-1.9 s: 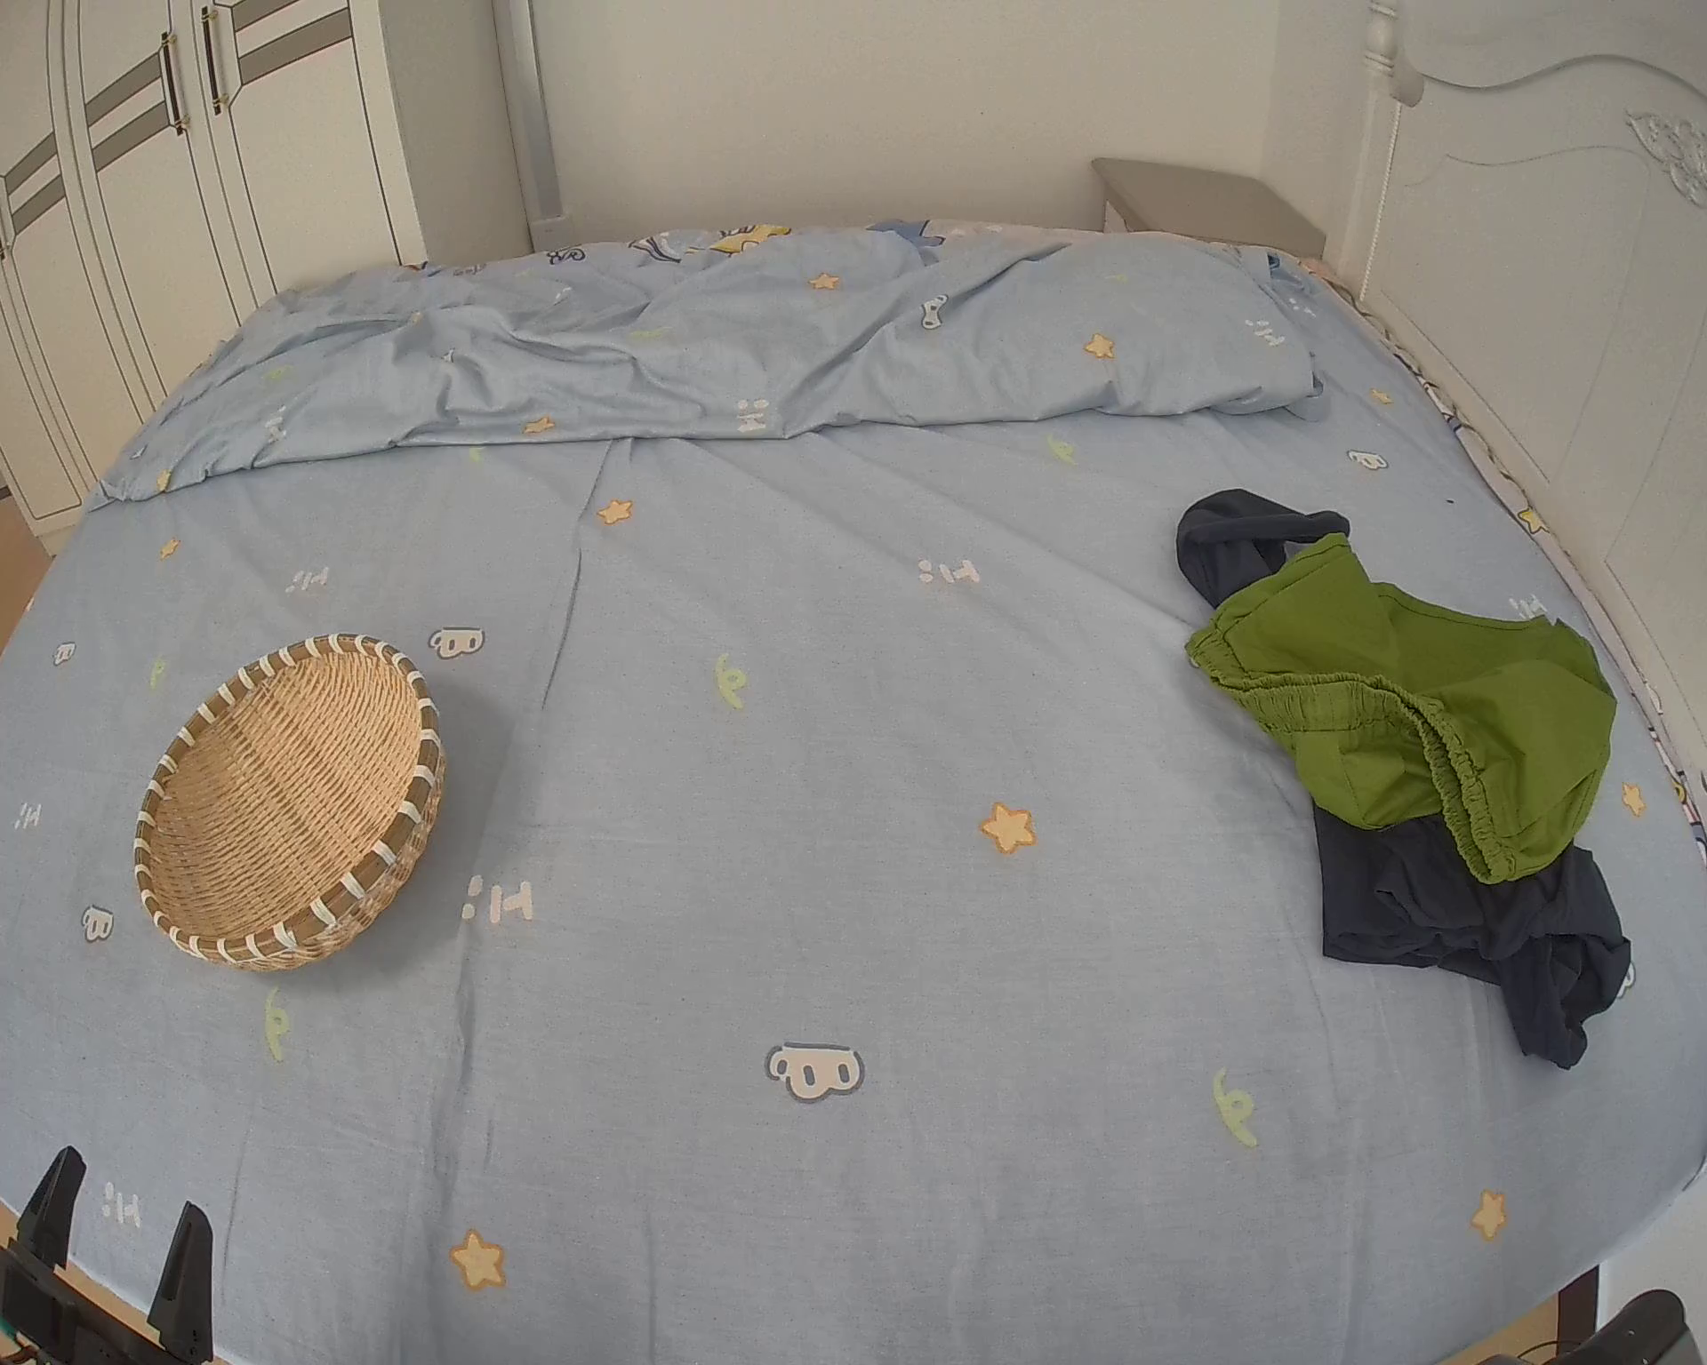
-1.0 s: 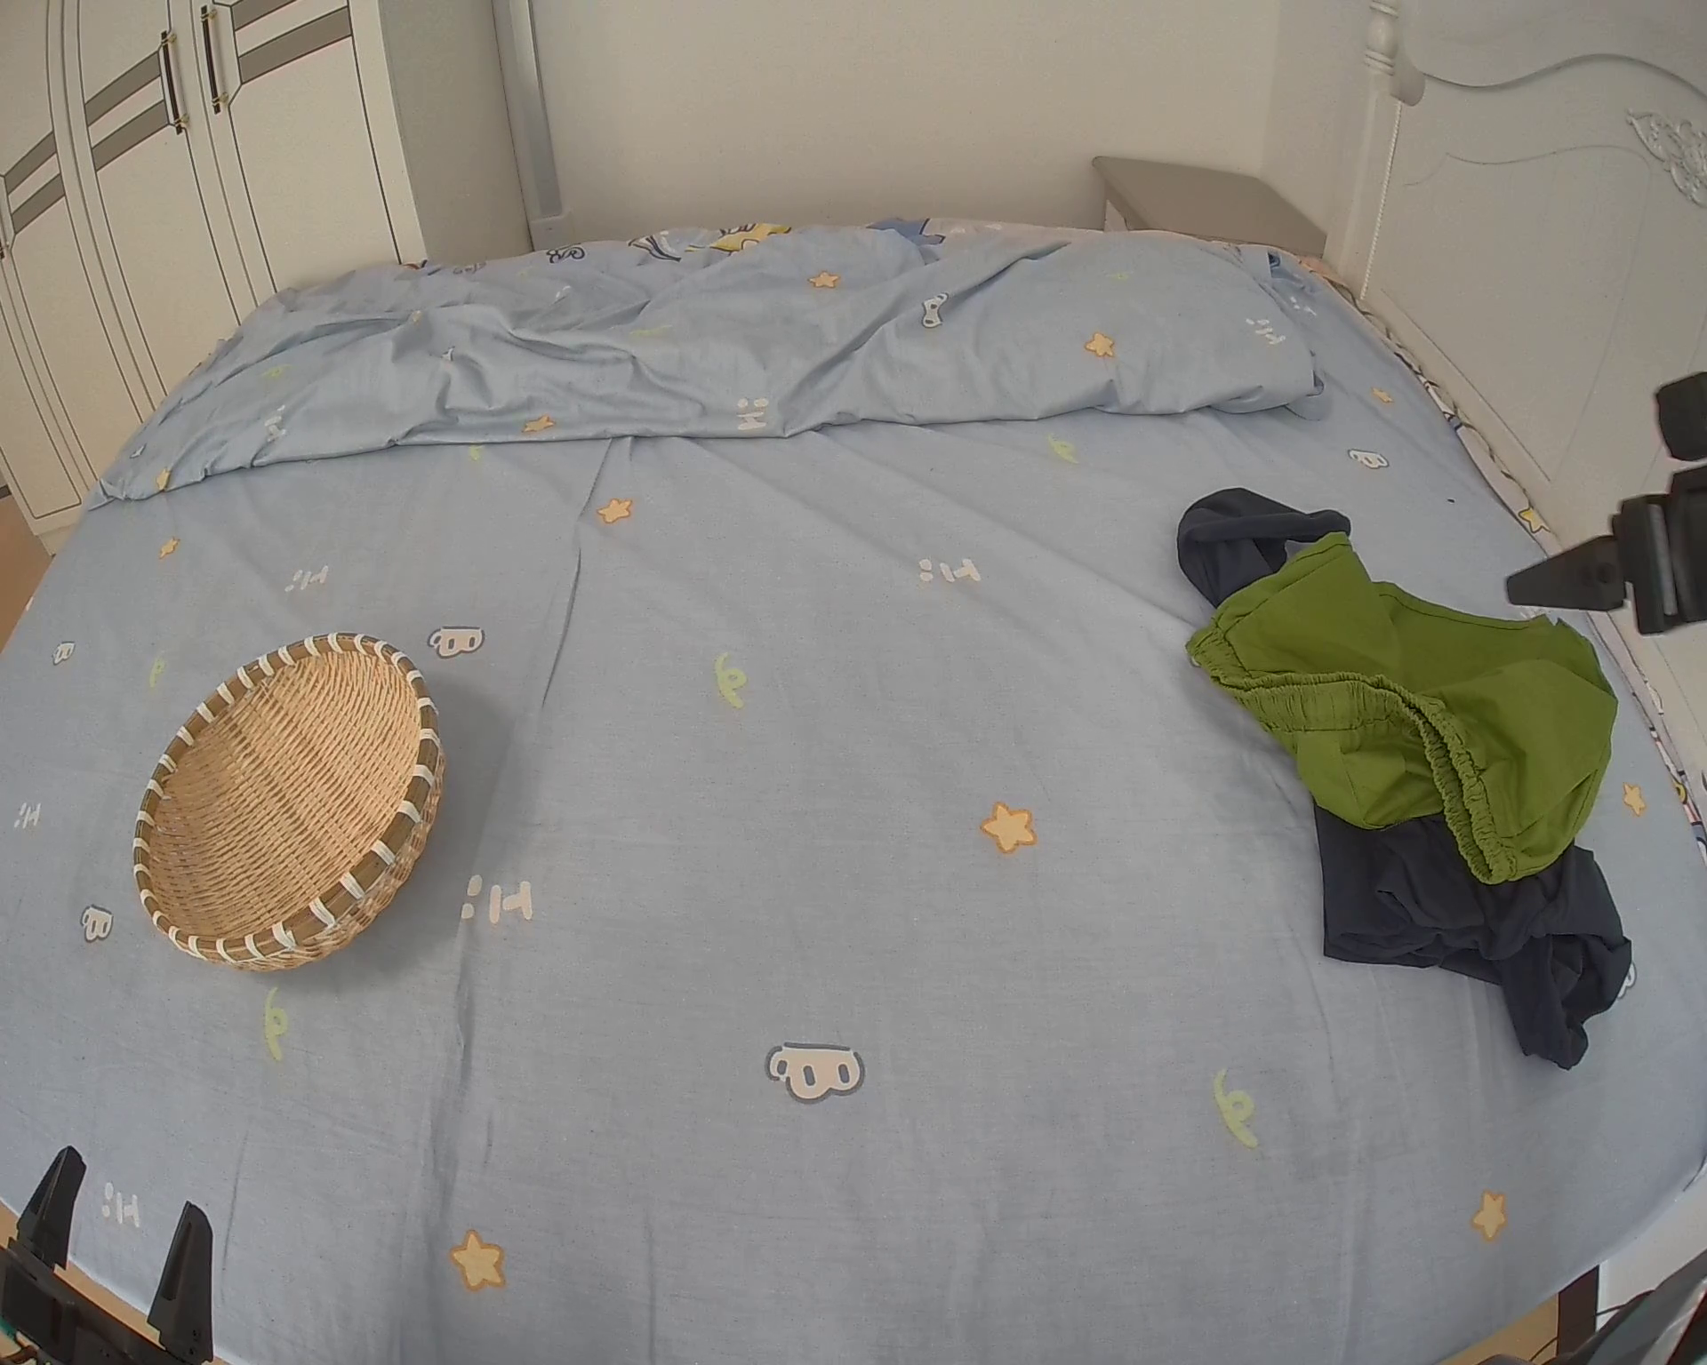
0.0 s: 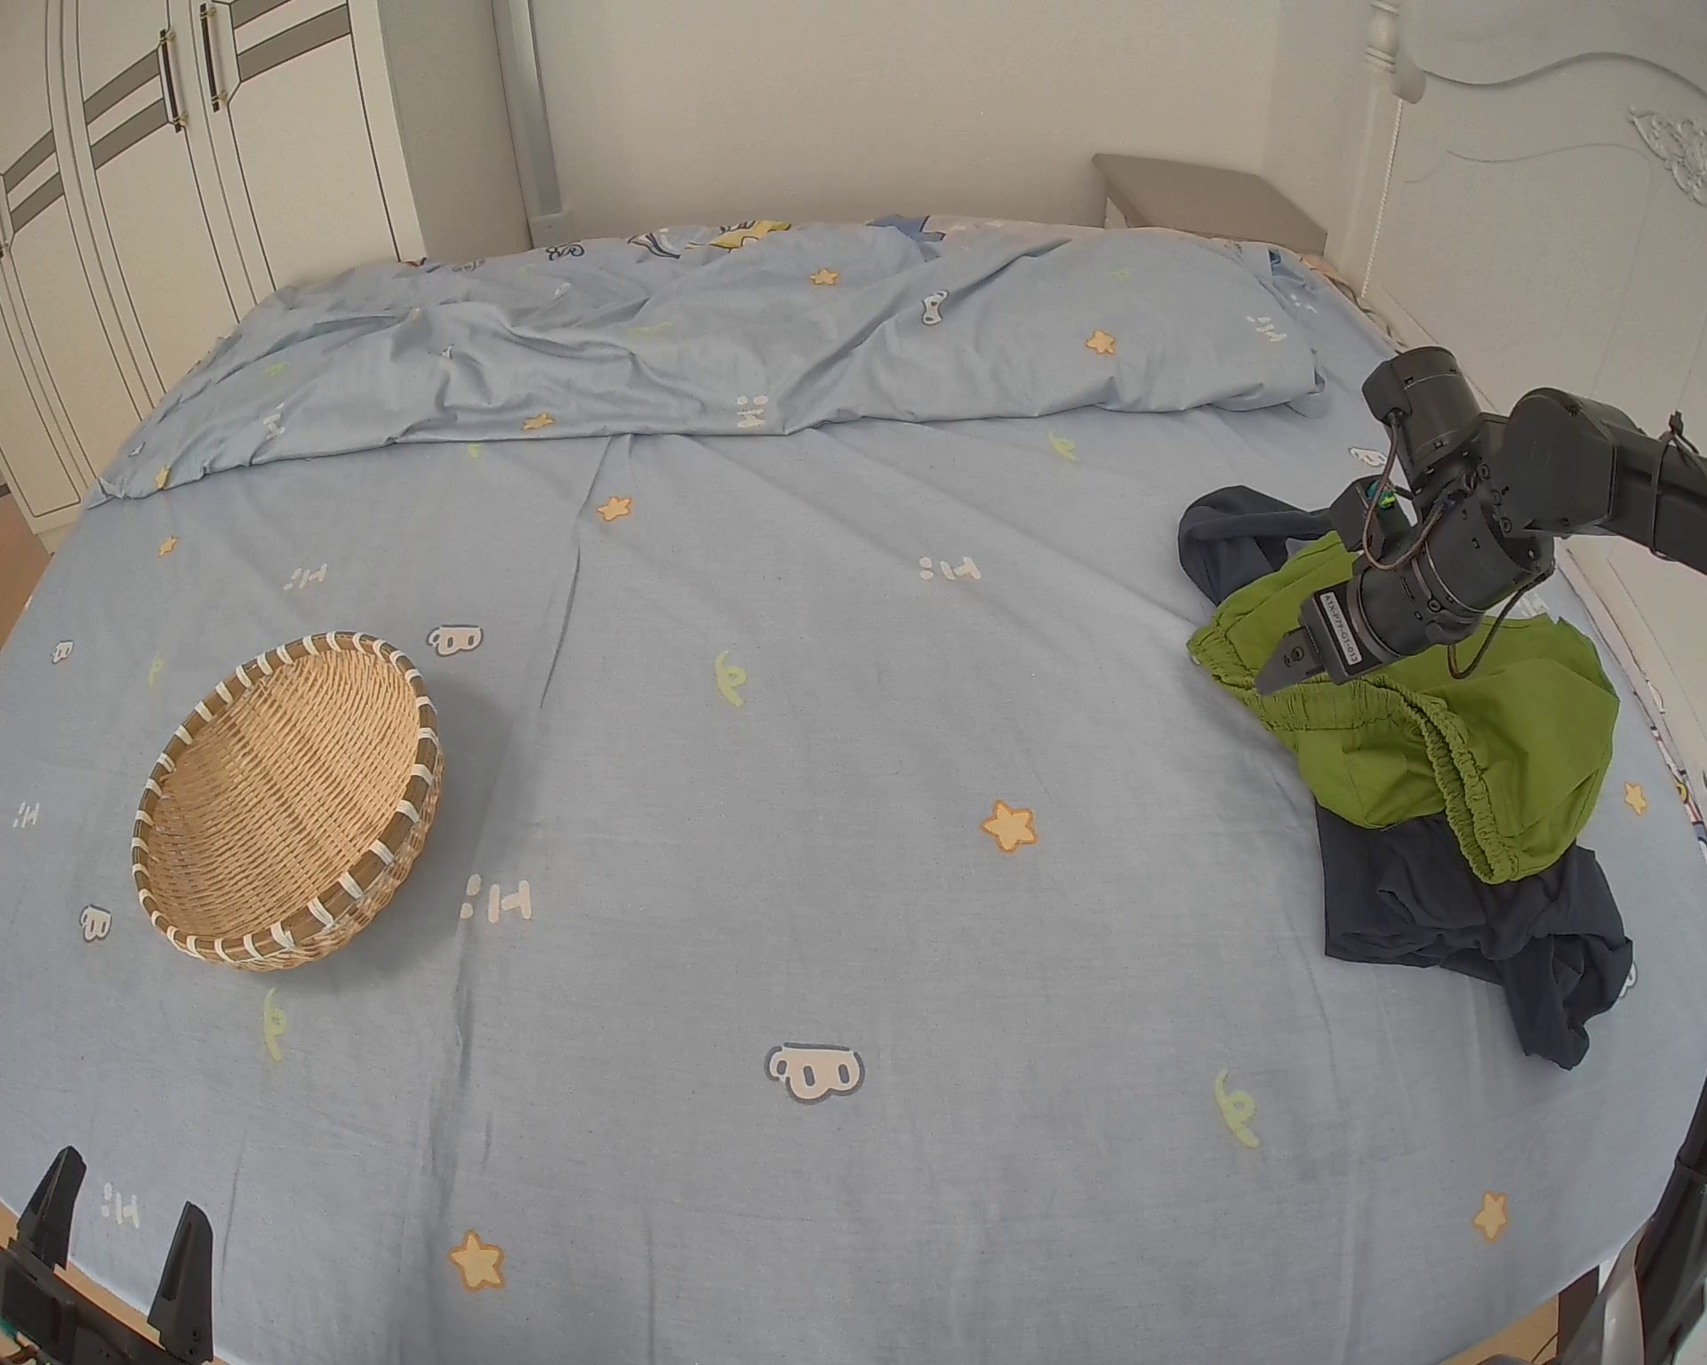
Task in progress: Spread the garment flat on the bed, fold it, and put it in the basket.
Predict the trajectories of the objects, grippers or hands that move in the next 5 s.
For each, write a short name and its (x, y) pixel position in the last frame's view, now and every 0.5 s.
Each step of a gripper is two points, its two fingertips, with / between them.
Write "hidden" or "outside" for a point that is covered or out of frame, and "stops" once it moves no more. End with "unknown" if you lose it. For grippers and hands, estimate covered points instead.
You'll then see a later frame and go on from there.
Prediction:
green drawstring shorts: (1416, 698) (1416, 698) (1416, 698) (1419, 698) (1408, 691) (1256, 731) (1109, 817) (1016, 883) (1008, 904) stops
dark navy garment: (1422, 794) (1422, 794) (1422, 794) (1422, 794) (1416, 800) (1392, 837) (1309, 904) (1259, 944) stops
robot's left gripper: (70, 1142)/(186, 1201) (70, 1142)/(186, 1201) (70, 1142)/(186, 1201) (70, 1142)/(186, 1201) (70, 1142)/(186, 1201) (70, 1142)/(186, 1201) (70, 1142)/(186, 1201) (70, 1142)/(186, 1201) (70, 1142)/(186, 1201) (55, 1129)/(166, 1190) (94, 1014)/(116, 1032)
robot's right gripper: (1257, 689)/(1356, 646) (1250, 721)/(1347, 677) (1276, 726)/(1335, 701) (1302, 701)/(1314, 697) (1261, 617)/(1276, 621) (1028, 625)/(1050, 636) (718, 732)/(745, 744) (526, 790)/(718, 861) (650, 666)/(857, 770) (1079, 547)/(1207, 699) (1209, 565)/(1308, 702)

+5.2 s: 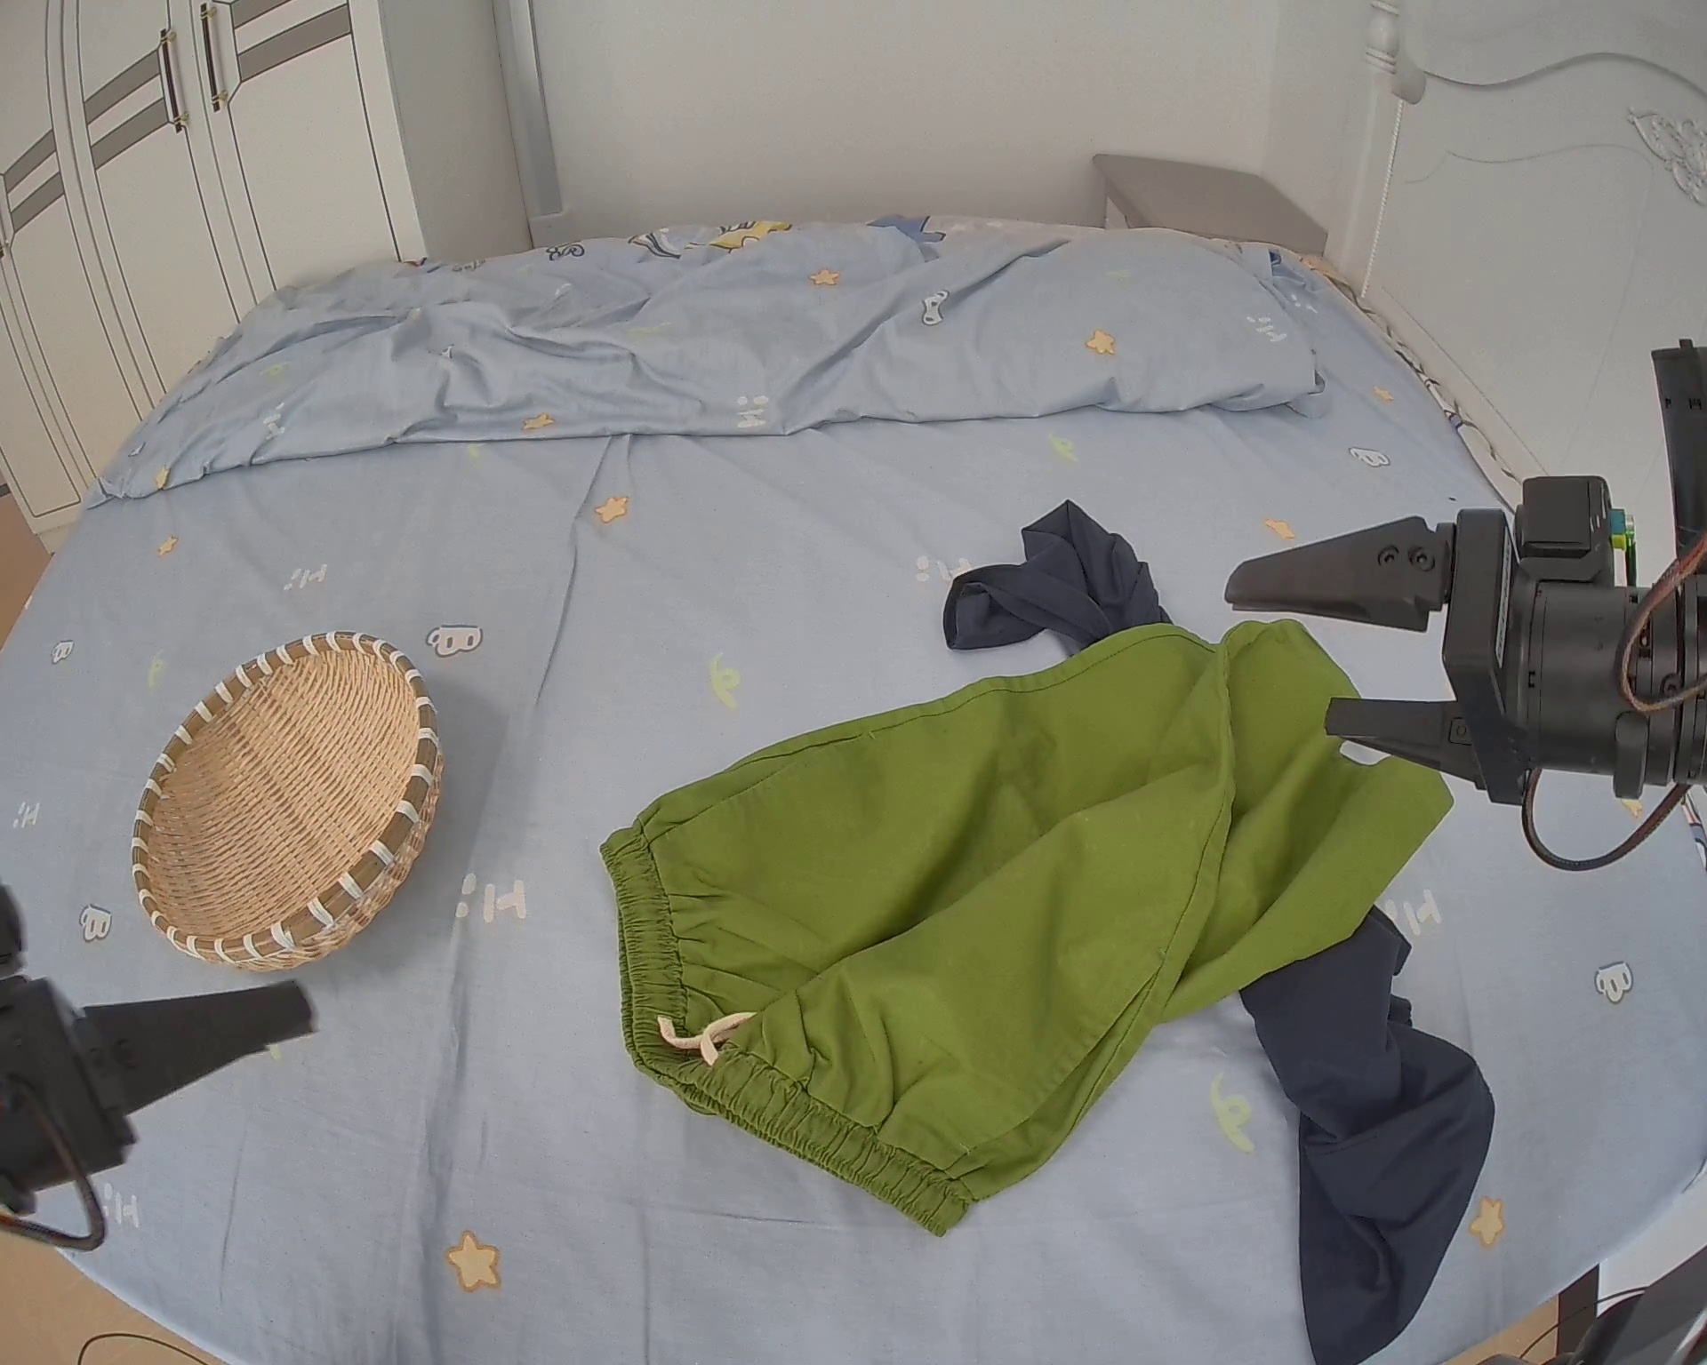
green drawstring shorts: (1008, 904) (1008, 904) (1008, 904) (1008, 904) (1008, 904) (986, 912) (932, 934) (878, 955) (837, 968) (815, 970) (811, 970)
dark navy garment: (1259, 944) (1259, 944) (1259, 944) (1259, 944) (1259, 944) (1256, 943) (1248, 941) (1240, 940) (1232, 937) stops
robot's left gripper: (255, 1007)/(290, 980) (686, 1139)/(795, 1088) (771, 1285)/(886, 1244) (816, 1184)/(917, 1129) (801, 1175)/(901, 1120) (824, 1131)/(912, 1081) (808, 1145)/(818, 1137) (574, 1170)/(580, 1158) (428, 1178)/(433, 1171) stops
robot's right gripper: (1227, 593)/(1323, 715) (1252, 665)/(1348, 753) (1252, 703)/(1348, 776) (1252, 711)/(1348, 782) (1253, 710)/(1349, 781) (1250, 711)/(1346, 782) (1255, 706)/(1350, 777) (1299, 686)/(1387, 758) (1383, 884)/(1481, 871) (1297, 982)/(1399, 934) (1199, 1059)/(1304, 998)

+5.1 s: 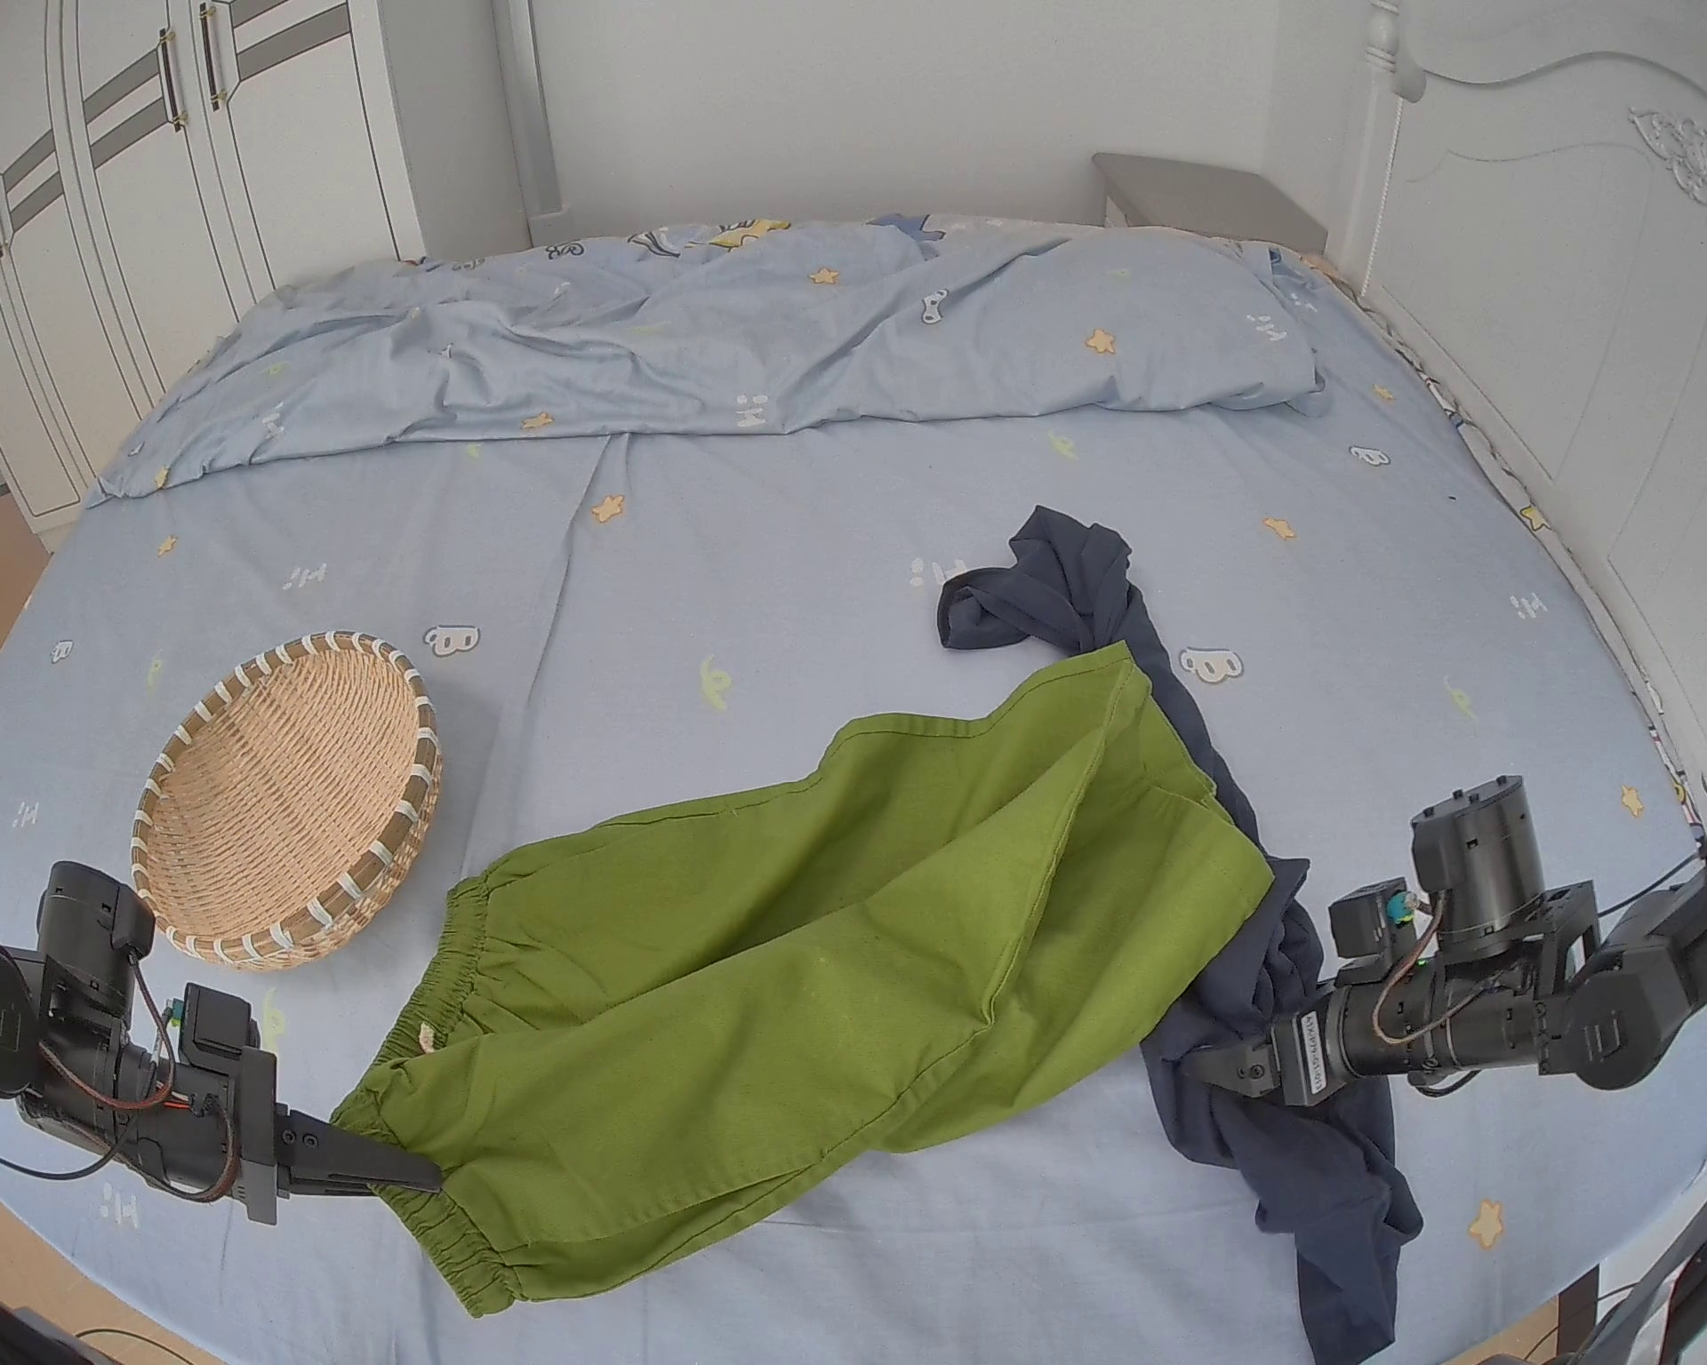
green drawstring shorts: (811, 970) (811, 970) (810, 977) (808, 988) (808, 990) (808, 994) (808, 997) (805, 1002) (800, 1011) (800, 1012) (810, 1023)
dark navy garment: (1222, 936) (1217, 933) (1293, 856) (1465, 753) (1564, 726) (1536, 750) (1502, 791) (1483, 811) stops
robot's left gripper: (423, 1168)/(427, 1162) (423, 1170)/(427, 1163) (422, 1170)/(426, 1164) (422, 1173)/(427, 1167) (425, 1182)/(429, 1176) (428, 1205)/(432, 1202) (430, 1211)/(434, 1208) (429, 1213)/(434, 1210) (423, 1252)/(430, 1251) stops
robot's right gripper: (1179, 1060)/(1287, 998) (1206, 1036)/(1224, 1027) (1358, 902)/(1378, 899) (1646, 709)/(1659, 719) (1693, 706)/(1703, 718) (1661, 688)/(1673, 700) (1626, 685)/(1682, 734) (1470, 788)/(1523, 821) (1267, 753)/(1331, 822) (1137, 765)/(1218, 838) (1138, 815)/(1157, 831)

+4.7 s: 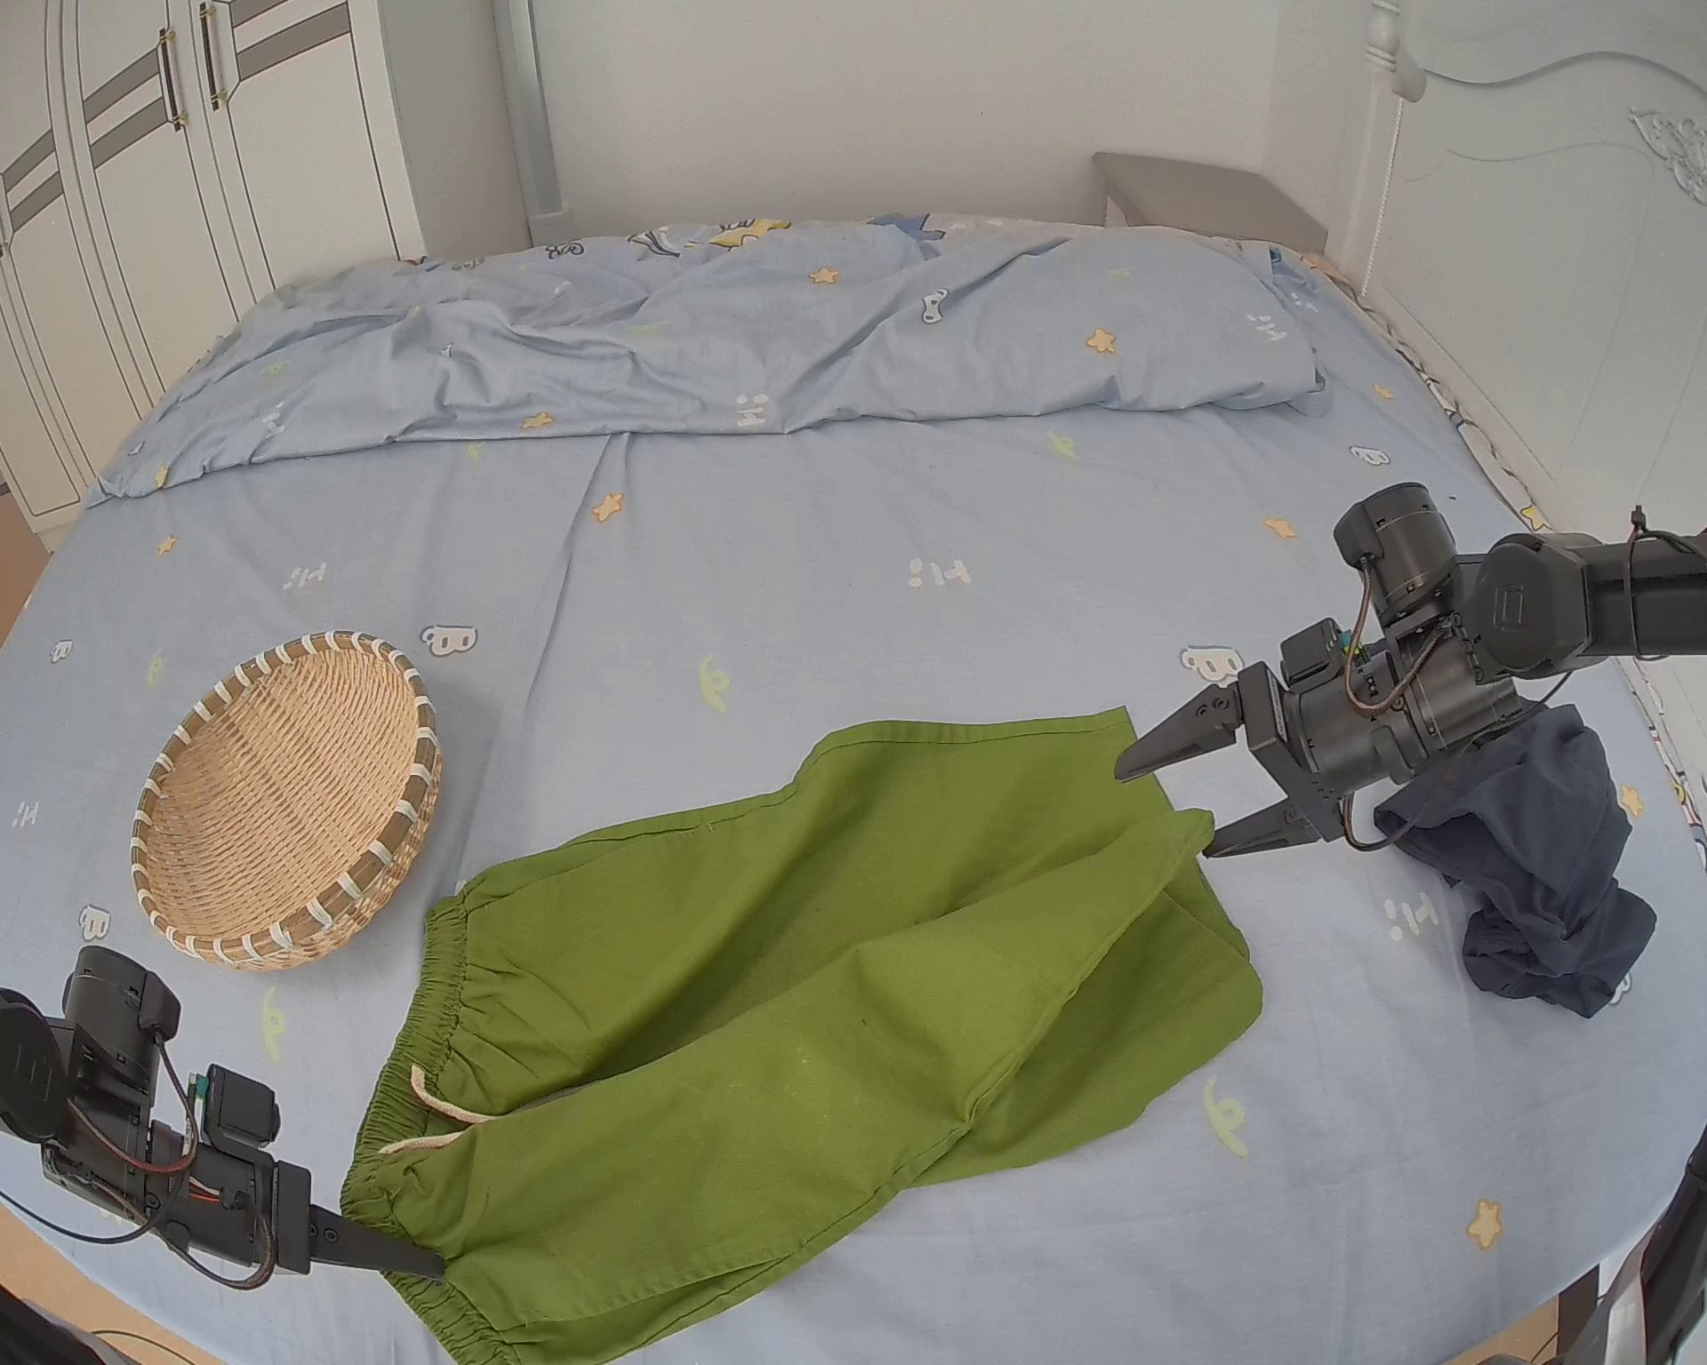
green drawstring shorts: (800, 1013) (817, 1030) (834, 1046) (856, 1074) (854, 1095) stops
robot's left gripper: (423, 1254)/(430, 1254) (424, 1258)/(431, 1258) (429, 1260)/(437, 1259) (426, 1245)/(433, 1243) (421, 1293)/(429, 1290) (409, 1303)/(423, 1300) (366, 1283)/(435, 1269) (337, 1141)/(406, 1122) (450, 945)/(527, 921) (478, 827)/(565, 780) (447, 852)/(535, 803)
robot's right gripper: (1115, 774)/(1198, 845) (1143, 826)/(1151, 832) (1249, 971)/(1256, 975) (1401, 1178)/(1406, 1179) (1388, 1286)/(1393, 1284) (1353, 1317)/(1381, 1308) (1337, 1268)/(1402, 1248) (1380, 929)/(1434, 917) (1292, 665)/(1353, 674) (1259, 708)/(1324, 713) (1242, 734)/(1308, 735)

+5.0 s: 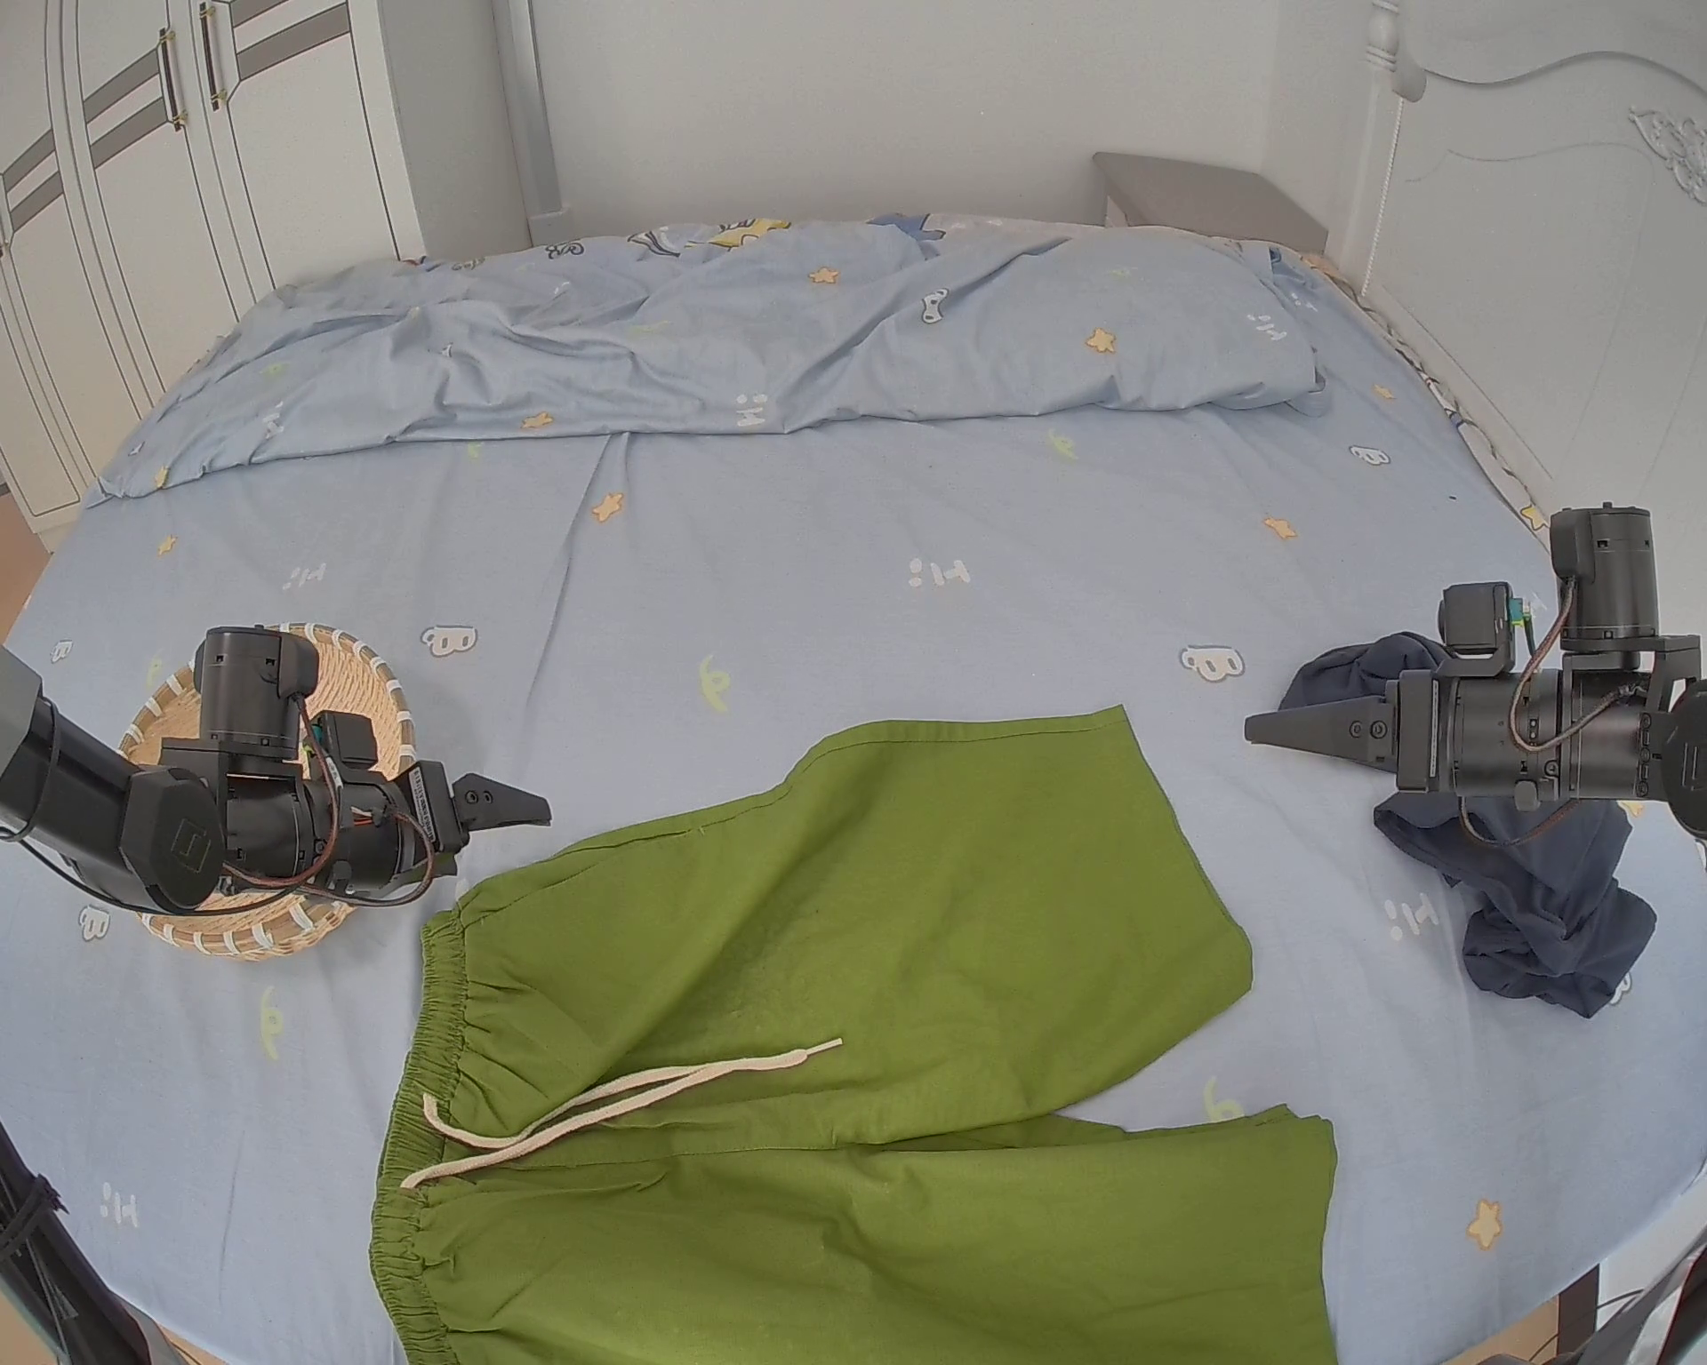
robot's left gripper: (447, 852)/(535, 803) (422, 889)/(510, 840) (416, 945)/(507, 904) (428, 957)/(522, 919) (463, 923)/(490, 911) (465, 865)/(478, 860) (463, 815)/(475, 809) stops
robot's right gripper: (1242, 734)/(1308, 735) (1236, 743)/(1302, 743) (1231, 752)/(1297, 750) (1227, 762)/(1294, 759) (1229, 760)/(1295, 757) (1224, 672)/(1291, 679) (1146, 669)/(1219, 675) (1078, 712)/(1151, 715) (1054, 727)/(1127, 731) (1053, 734)/(1119, 742) (1047, 739)/(1114, 748)

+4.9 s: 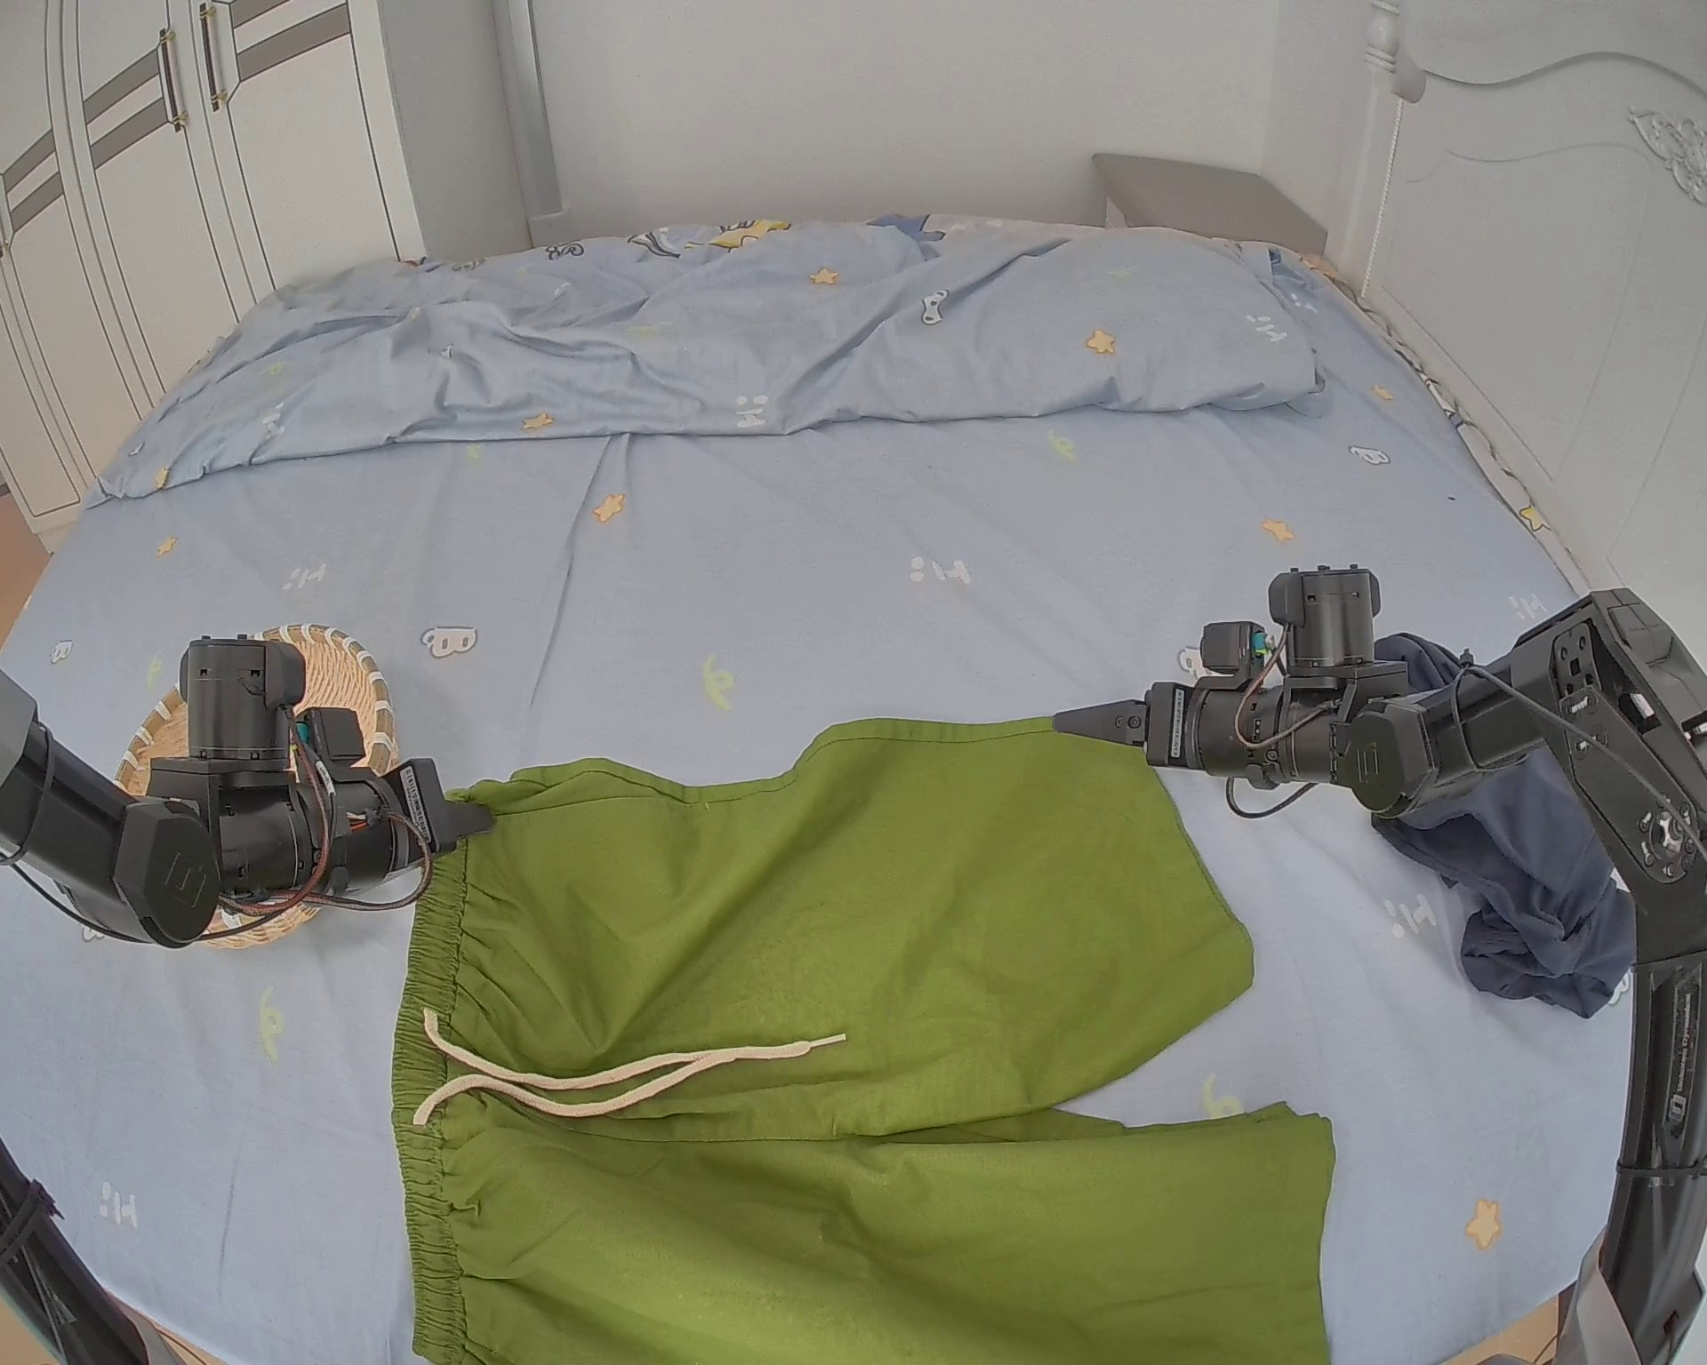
green drawstring shorts: (851, 1080) (851, 1080) (859, 1069) (886, 1002) (883, 985) (877, 994) (871, 1006) stops
robot's left gripper: (469, 814)/(481, 808) (469, 815)/(482, 809) (471, 810)/(483, 804) (492, 718)/(504, 712) (494, 716)/(506, 710) (499, 712)/(511, 706) (473, 707)/(558, 668) (474, 688)/(570, 644) (511, 924)/(610, 867) (496, 1151)/(592, 1114) (494, 1187)/(591, 1157)
robot's right gripper: (1048, 741)/(1114, 748) (1083, 720)/(1089, 722) (1115, 689)/(1121, 691) (1185, 607)/(1190, 610) (1200, 565)/(1205, 567) (1201, 558)/(1206, 560) (1168, 549)/(1228, 581) (1215, 540)/(1275, 590) (1294, 750)/(1352, 809) (1292, 978)/(1352, 1021) (1243, 1085)/(1308, 1116)

